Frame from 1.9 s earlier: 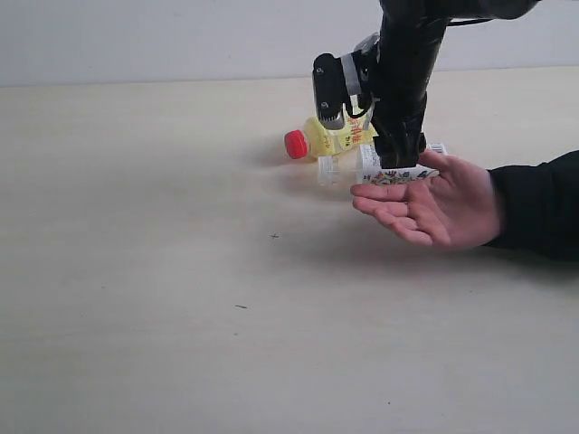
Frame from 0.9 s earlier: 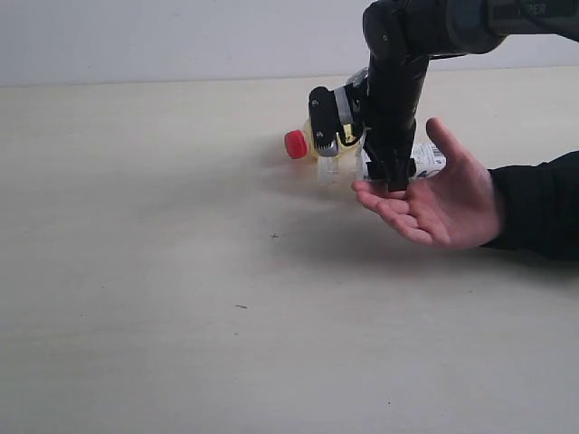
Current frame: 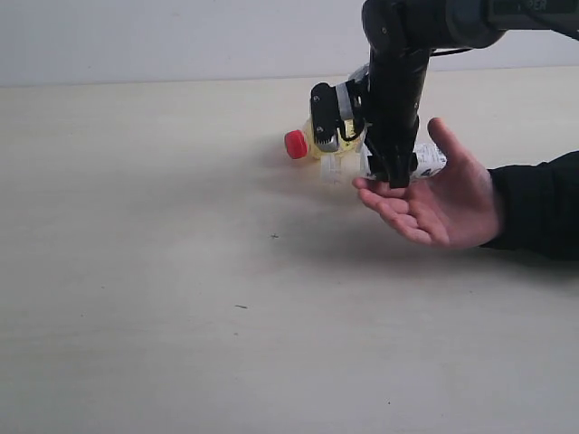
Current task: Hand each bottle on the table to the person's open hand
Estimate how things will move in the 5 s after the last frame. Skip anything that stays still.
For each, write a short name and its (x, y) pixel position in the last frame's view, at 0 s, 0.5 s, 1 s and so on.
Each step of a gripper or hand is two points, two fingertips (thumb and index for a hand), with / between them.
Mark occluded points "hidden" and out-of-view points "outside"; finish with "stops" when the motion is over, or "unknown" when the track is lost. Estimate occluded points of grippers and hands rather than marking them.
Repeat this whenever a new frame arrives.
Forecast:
clear bottle with white label: (387, 164) (395, 130) (387, 86) (398, 40) (439, 48) (480, 113) (471, 170) (463, 196) (456, 198) stops
human hand: (433, 119)/(354, 182) (438, 128)/(354, 179) (417, 141)/(354, 180) (403, 149)/(354, 179) (403, 147)/(353, 175) (406, 144)/(353, 173) (412, 145)/(355, 175) (416, 146)/(356, 178) (419, 146)/(359, 176) (421, 143)/(364, 170) (422, 143)/(365, 170)
robot's right gripper: (386, 189)/(379, 150) (384, 147)/(381, 107) (364, 106)/(363, 61) (372, 34)/outside (386, 43)/(431, 3) (431, 108)/(483, 73) (425, 153)/(484, 130) (421, 189)/(478, 167) (415, 194)/(469, 172) (412, 189)/(466, 168) (409, 190)/(466, 166)

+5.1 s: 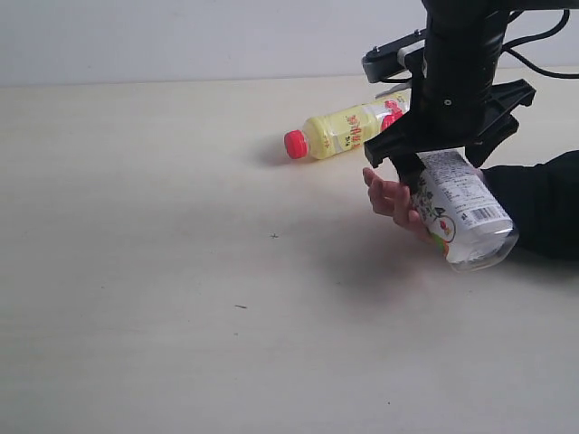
human hand: (422, 143)/(365, 170) (422, 143)/(365, 170) (422, 143)/(365, 169) (422, 141)/(365, 169) (422, 131)/(367, 168) (425, 120)/(369, 164) outside outside outside outside outside
robot's right gripper: (407, 190)/(469, 164) (406, 189)/(470, 163) (407, 180)/(472, 153) (454, 102)/(505, 82) outside outside outside outside outside stops

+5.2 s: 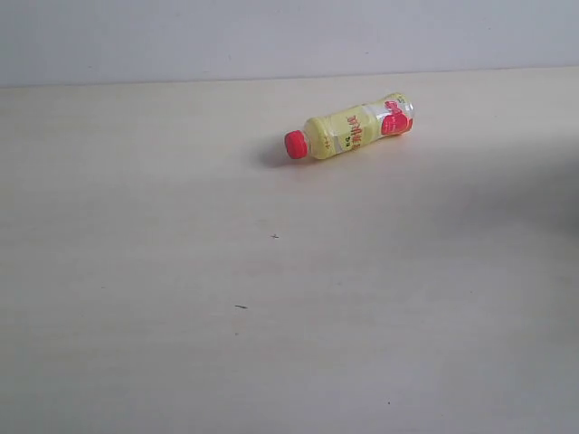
human hand: outside outside (400, 105)/(335, 155) (397, 113)/(334, 162) (393, 118)/(335, 165) (392, 120)/(335, 167) stops
robot's left gripper: outside outside outside outside (41, 33)/(42, 33) (262, 79)/(262, 79) (327, 90)/(328, 91) (329, 90)/(345, 122) (324, 106)/(342, 141) (304, 126)/(324, 164) (302, 128)/(323, 166)

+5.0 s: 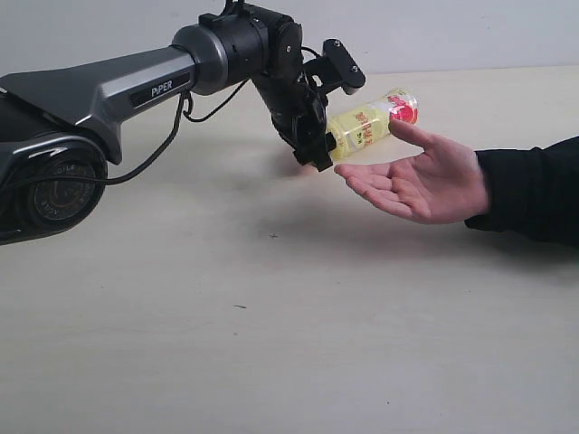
yellow bottle with red cap: (359, 127) (357, 128) (354, 129) (336, 130) (330, 136) (330, 139) stops
robot's left gripper: (302, 128)/(323, 166) (304, 134)/(318, 159) (299, 140)/(310, 166) (274, 138)/(285, 163) (271, 139)/(281, 165) (271, 140)/(281, 165) (268, 139)/(281, 170) (265, 135)/(280, 173) (284, 110)/(296, 152) (300, 98)/(317, 156) (294, 117)/(308, 175)

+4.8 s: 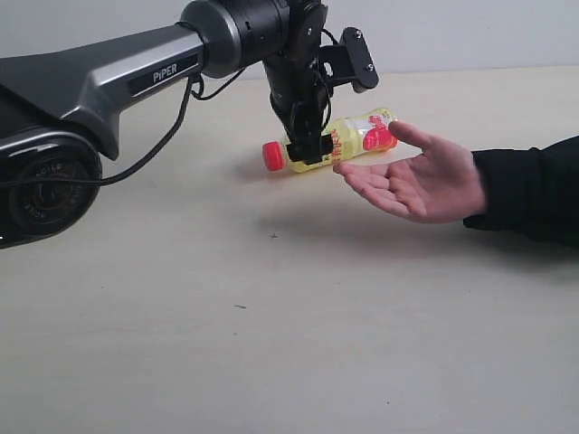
yellow bottle with red cap: (332, 142) (332, 142) (332, 142) (332, 142) (332, 142) (334, 141) (332, 125) (332, 109) (339, 85) (361, 79) (371, 67)
human hand: (389, 125)/(334, 167) (389, 125)/(334, 167) (389, 125)/(334, 167) (389, 125)/(334, 167) (389, 126)/(334, 168) (389, 127)/(334, 168) (389, 127)/(334, 168) (388, 128)/(333, 168) (389, 128)/(333, 167) (395, 123)/(335, 157) (409, 107)/(334, 150)
robot's left gripper: (296, 102)/(311, 161) (295, 116)/(308, 173) (295, 125)/(307, 182) (295, 124)/(307, 181) (296, 128)/(307, 178) (297, 132)/(307, 174) (298, 110)/(311, 153) (297, 99)/(311, 142) (298, 76)/(317, 119) (330, 54)/(361, 96) (346, 54)/(377, 98)

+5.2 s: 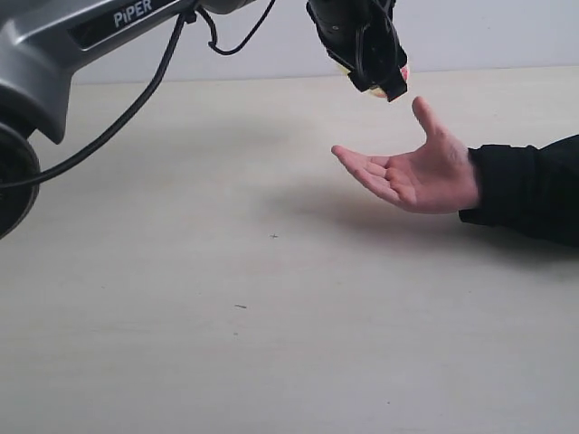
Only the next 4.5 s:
yellow bottle with red cap: (369, 59) (405, 56) hidden (413, 107) (408, 142) (405, 163) (408, 165) (411, 167) (410, 168) (469, 100)
human hand: (417, 99)/(333, 148) (415, 104)/(333, 148) (406, 118)/(335, 149) (412, 107)/(338, 150) (416, 102)/(339, 148) (418, 99)/(341, 147) (414, 100)/(342, 147) (411, 102)/(344, 147) (411, 99)/(351, 142) (459, 38)/(422, 59)
robot's left gripper: (349, 39)/(380, 86) (389, 22)/(416, 82) (410, 12)/(438, 82) (390, 81)/(415, 142) (379, 133)/(403, 189) (394, 157)/(427, 210) (389, 182)/(418, 233) (386, 182)/(417, 243) (373, 182)/(405, 246) (392, 140)/(427, 212)

